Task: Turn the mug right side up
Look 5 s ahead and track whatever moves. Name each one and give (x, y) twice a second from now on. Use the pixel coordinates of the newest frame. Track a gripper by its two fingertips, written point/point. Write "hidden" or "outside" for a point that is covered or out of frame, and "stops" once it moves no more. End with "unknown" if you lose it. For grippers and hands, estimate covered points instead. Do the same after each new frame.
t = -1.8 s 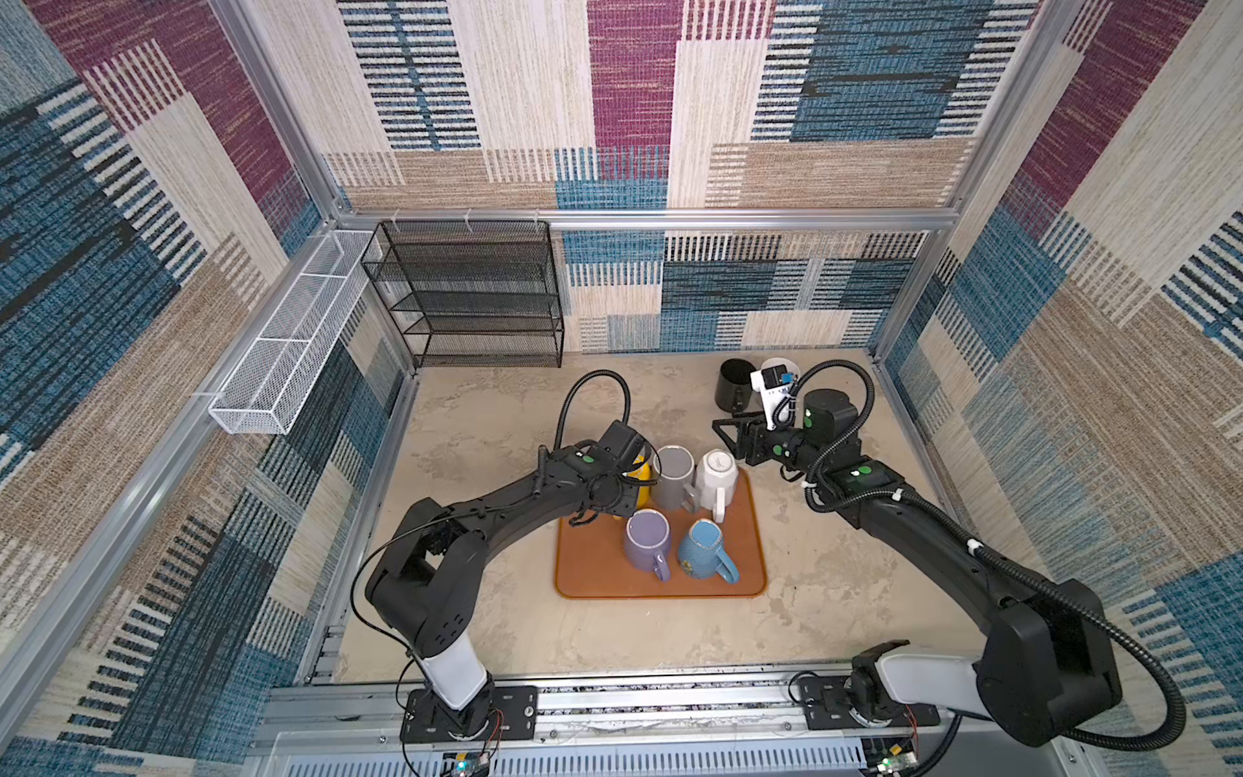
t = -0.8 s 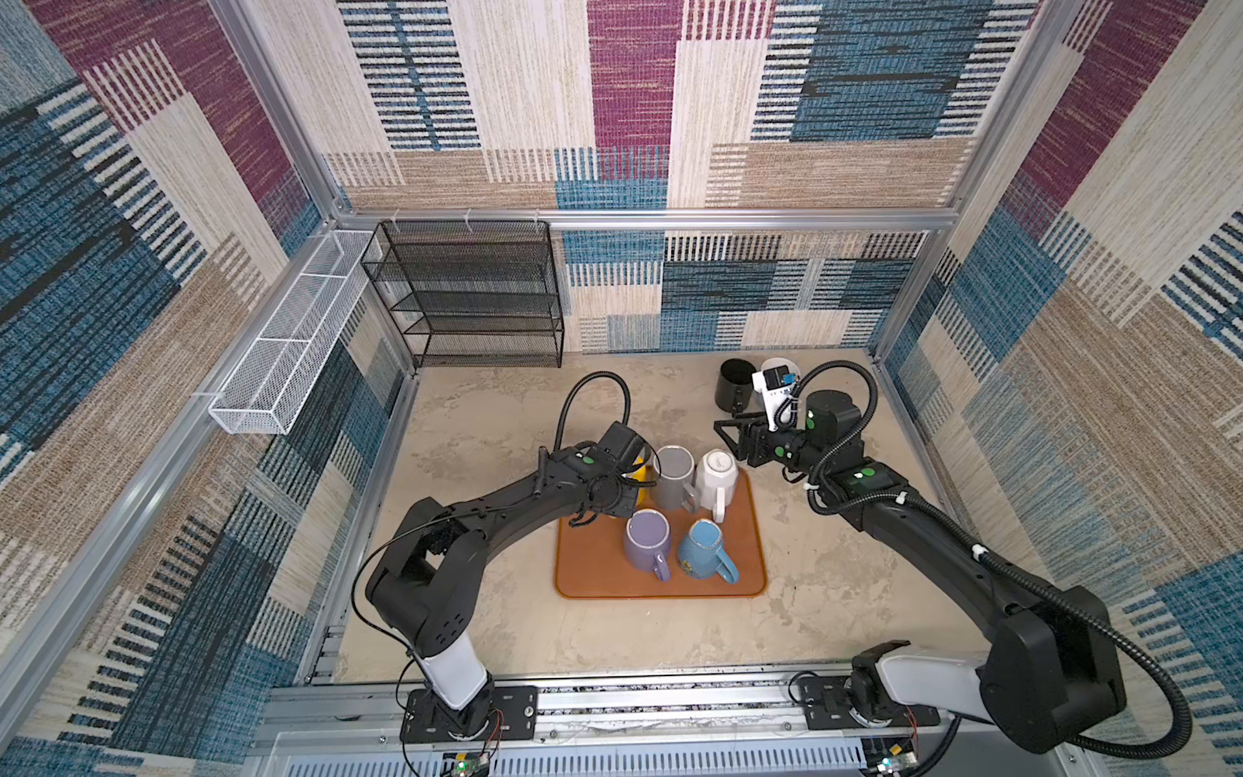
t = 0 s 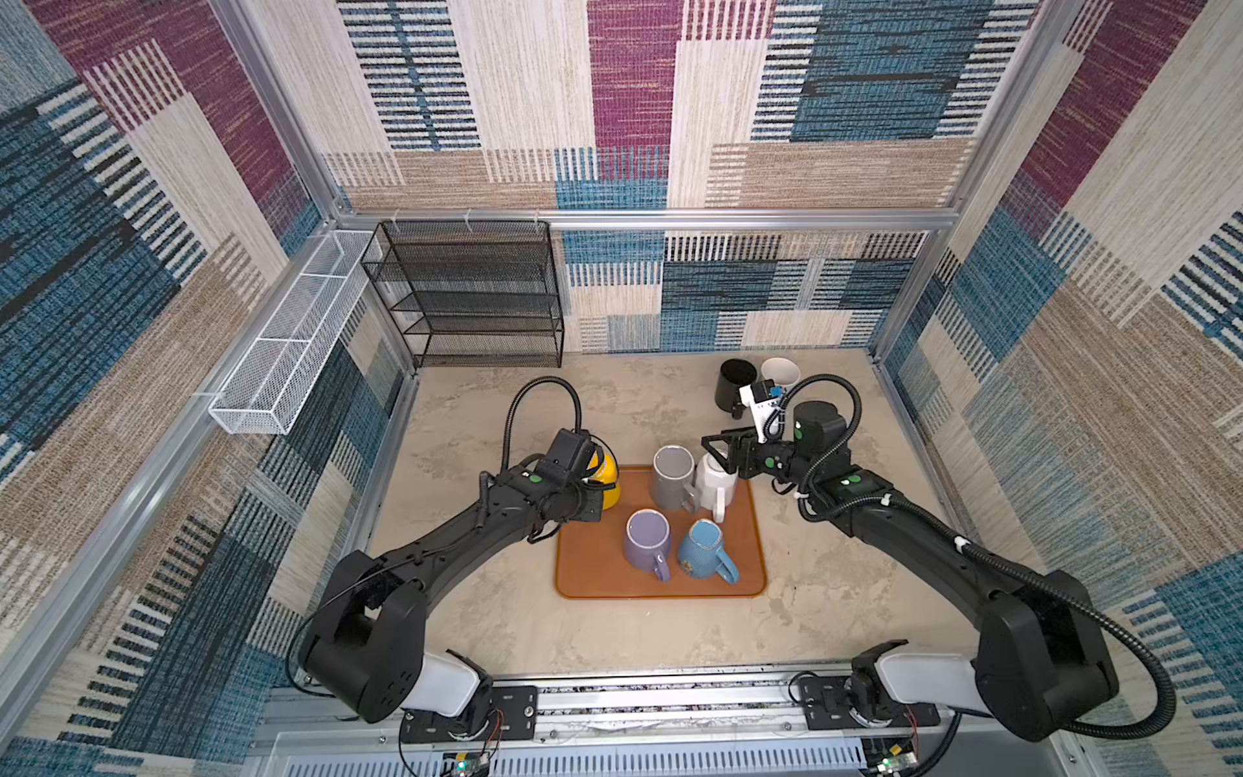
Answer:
yellow mug: (600, 478) (600, 457) (606, 427) (616, 402) (621, 383) (630, 381) (639, 379) (641, 377) (639, 375) stops
robot's left gripper: (586, 500)/(592, 501) (582, 484)/(588, 483) (595, 454)/(600, 454) (604, 431)/(608, 431) (609, 414)/(612, 416) (618, 409)/(619, 411) (631, 411)/(632, 413) (633, 409)/(634, 411) stops
robot's right gripper: (703, 440)/(721, 435) (695, 448)/(711, 443) (685, 448)/(697, 442) (673, 445)/(680, 438) (667, 441)/(671, 432) (657, 433)/(659, 422) (652, 421)/(652, 410) (648, 414)/(647, 406) (649, 408)/(649, 405) stops

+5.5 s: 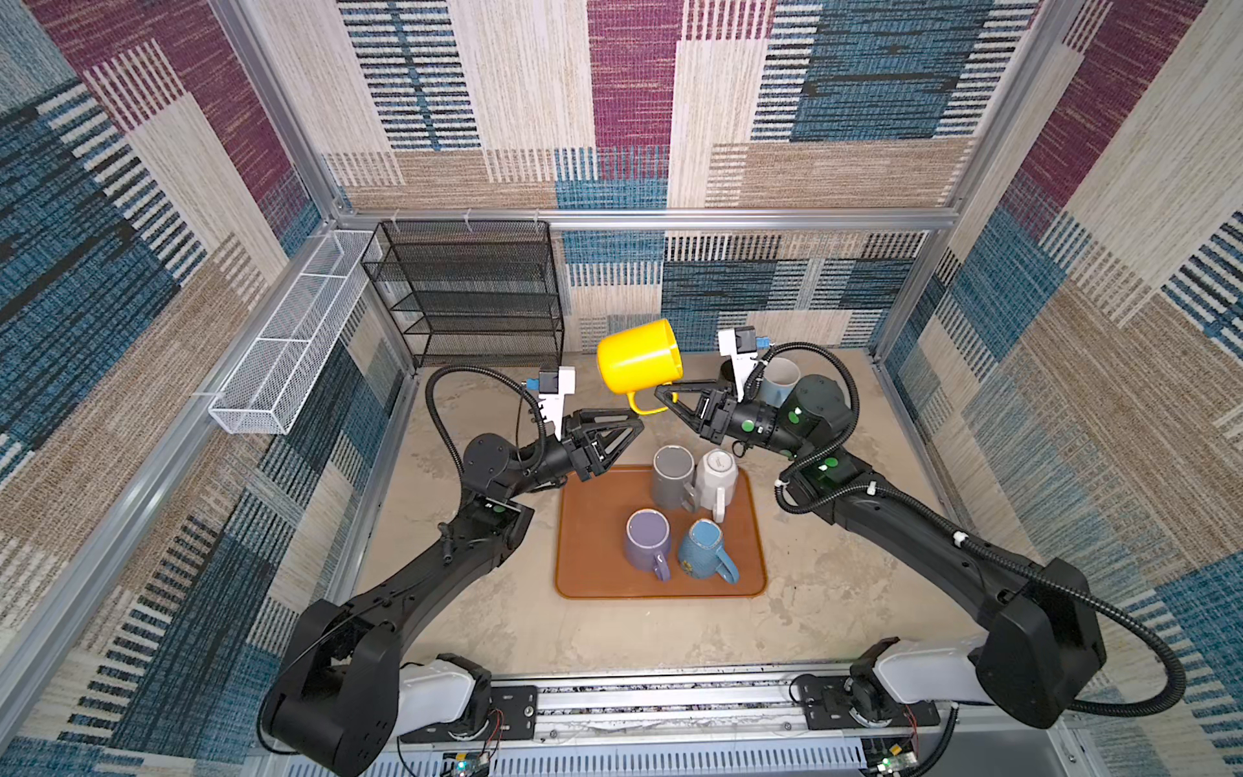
yellow mug: (639, 359) (661, 352) (682, 347) (690, 361) (698, 373) stops
robot's left gripper: (636, 413)/(641, 424) (608, 415)/(625, 418) (591, 430)/(610, 430) stops
robot's right gripper: (657, 389)/(659, 386) (669, 370)/(673, 369) (688, 369)/(694, 370) (693, 382)/(700, 383) (698, 389)/(705, 390) (699, 390)/(706, 392) stops

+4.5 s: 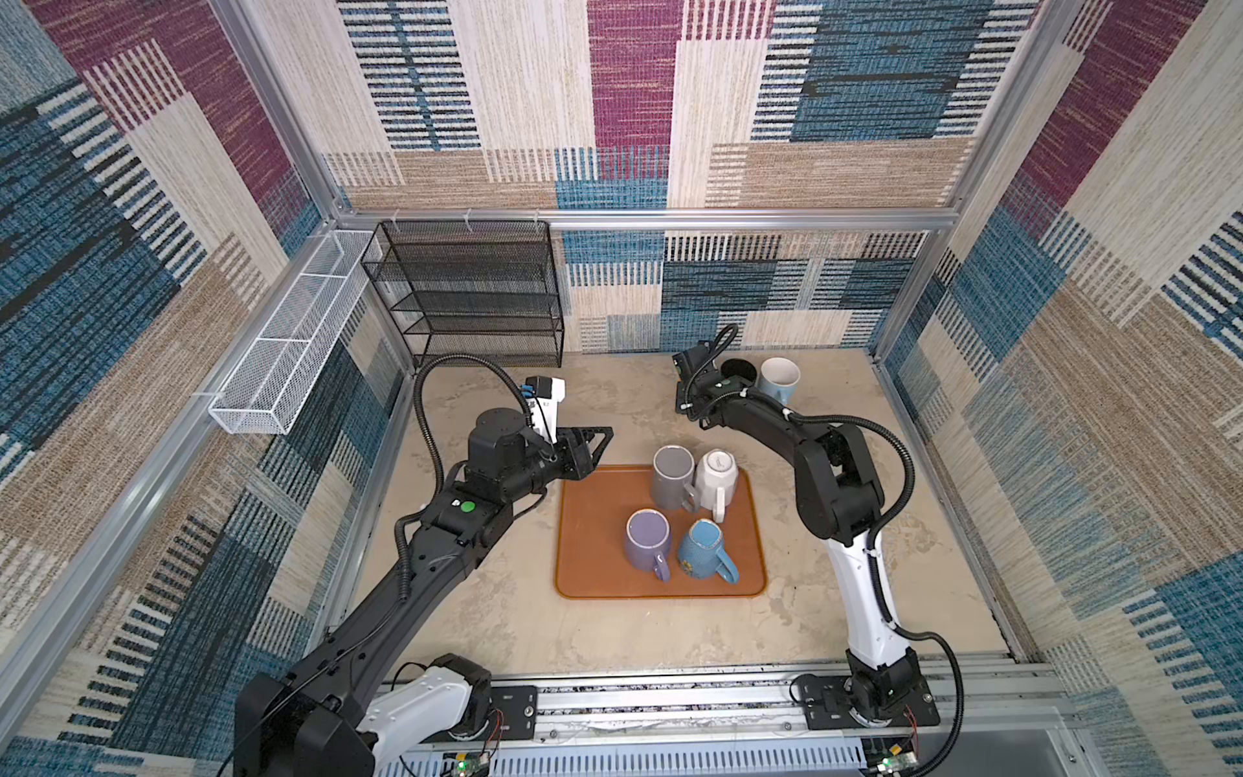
purple mug: (647, 540) (647, 540) (647, 540) (647, 540) (647, 540) (647, 540) (647, 540) (647, 540) (643, 538) (635, 529) (627, 519)
robot's left gripper: (594, 432)/(612, 432) (589, 432)/(616, 433) (587, 435)/(616, 436) (586, 447)/(614, 447) (580, 484)/(609, 483) (570, 484)/(601, 481) (566, 483)/(598, 480) (565, 484)/(597, 481) (564, 489)/(596, 488) (561, 492)/(593, 491) (560, 508)/(590, 508)
robot's right gripper: (697, 395)/(704, 396) (694, 398)/(707, 399) (689, 391)/(709, 393) (693, 386)/(713, 386) (687, 414)/(705, 410) (652, 499)/(665, 490) (652, 571)/(665, 561) (660, 568)/(677, 561) (644, 563)/(661, 556) (625, 558)/(641, 551) (606, 520)/(621, 511)

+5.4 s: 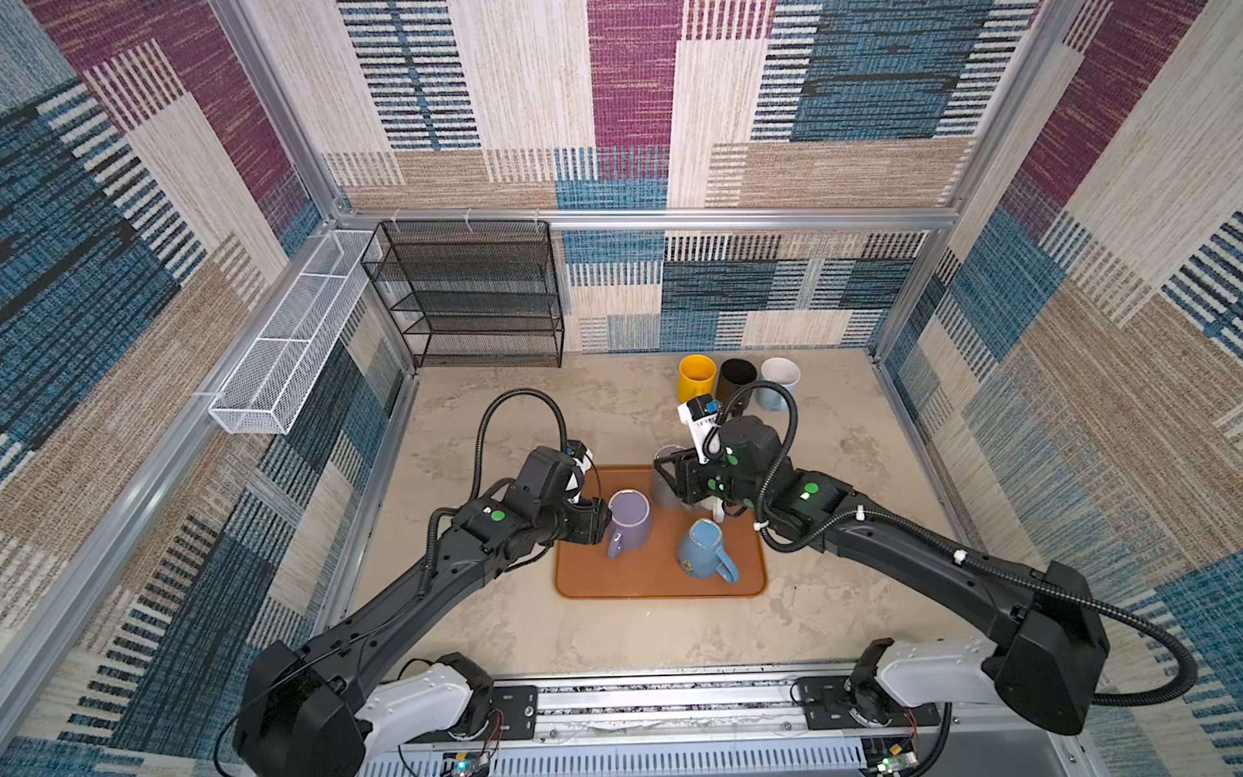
purple mug: (627, 519) (627, 519) (627, 519) (627, 519) (627, 519) (627, 519) (622, 515) (613, 502) (605, 481) (609, 458) (619, 442)
robot's left gripper: (580, 512)/(610, 516) (594, 526)/(623, 534) (607, 532)/(633, 543) (608, 533)/(631, 543) (611, 536)/(630, 545) (617, 539)/(622, 542) (607, 537)/(613, 540) (597, 532)/(603, 533) (595, 508)/(600, 508) (603, 487)/(608, 486) (618, 467)/(622, 468)
robot's right gripper: (655, 464)/(671, 459) (672, 462)/(688, 458) (675, 462)/(690, 458) (679, 466)/(695, 462) (681, 468)/(697, 464) (681, 468)/(697, 464) (683, 474)/(699, 470) (682, 482)/(696, 477) (665, 494)/(676, 490) (658, 499)/(667, 495) (650, 488)/(658, 483)

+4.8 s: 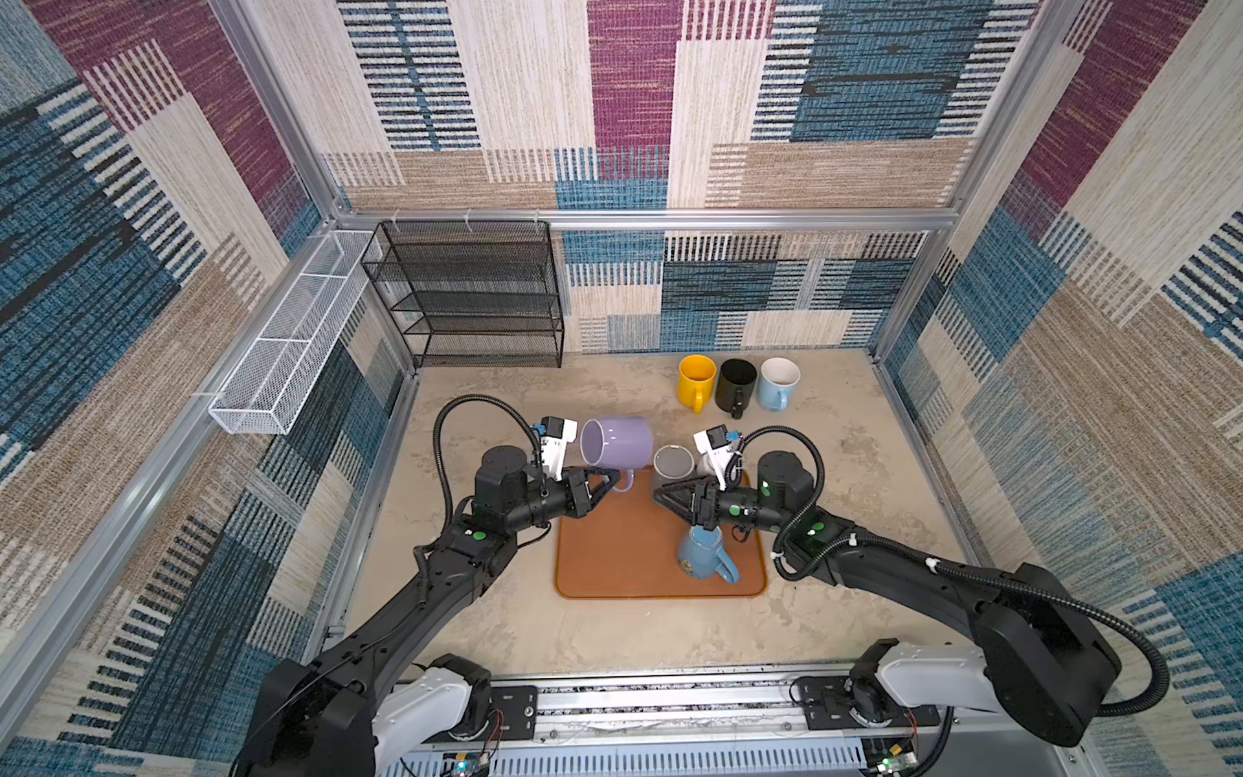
purple mug: (618, 445) (622, 438) (626, 431) (626, 428) (625, 427) (626, 424) (639, 408) (690, 390) (753, 382) (812, 371) (831, 365)
robot's right gripper: (654, 494)/(662, 490) (645, 477)/(651, 471) (637, 466)/(641, 460) (631, 463)/(632, 459) (632, 463)/(632, 461) (632, 462)/(633, 460) (641, 443)/(644, 442) (695, 420)/(700, 420) (757, 407)/(763, 408) (811, 397)/(819, 398) (834, 388)/(842, 389)

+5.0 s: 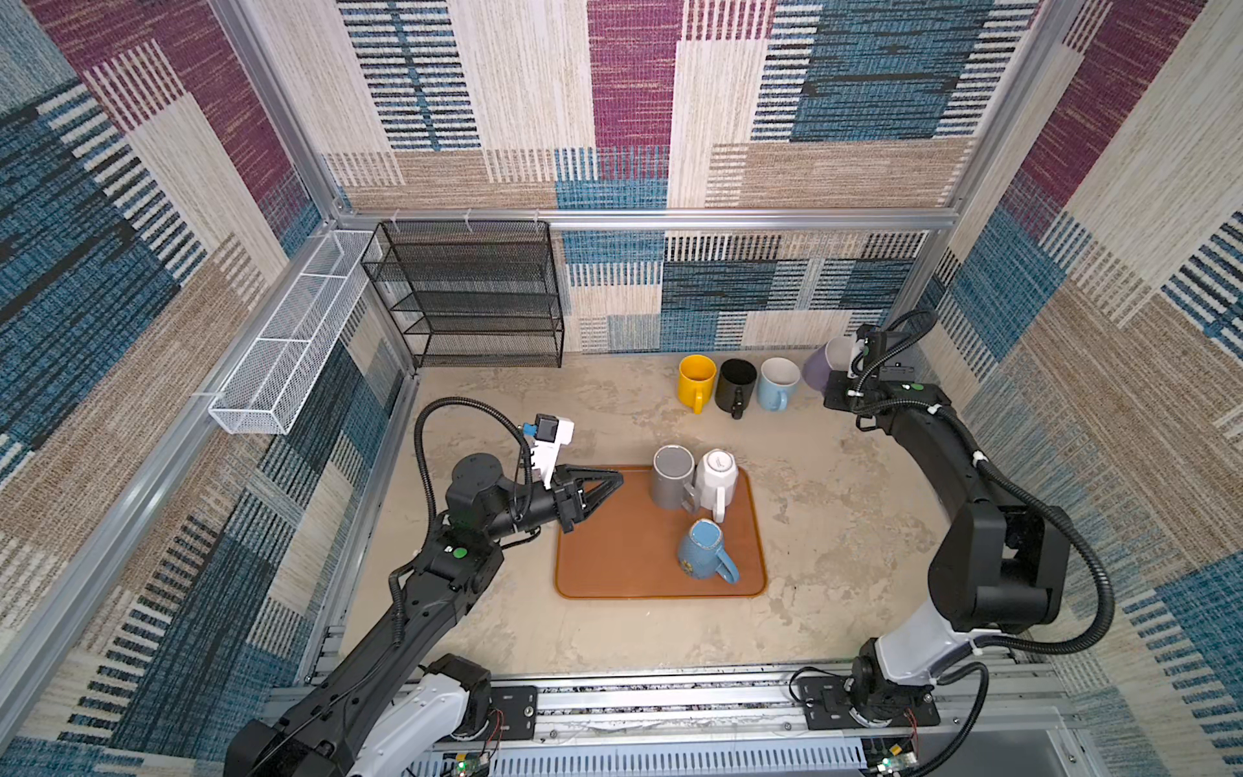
robot's right gripper: (834, 388)/(842, 389) (840, 398)/(847, 399) (834, 408)/(841, 409) (830, 399)/(837, 399) (828, 396)/(835, 395) (825, 400)/(832, 400) (825, 401)/(832, 401) (823, 398)/(835, 397) (828, 375)/(842, 375) (787, 409)/(800, 408) (745, 474)/(758, 472)

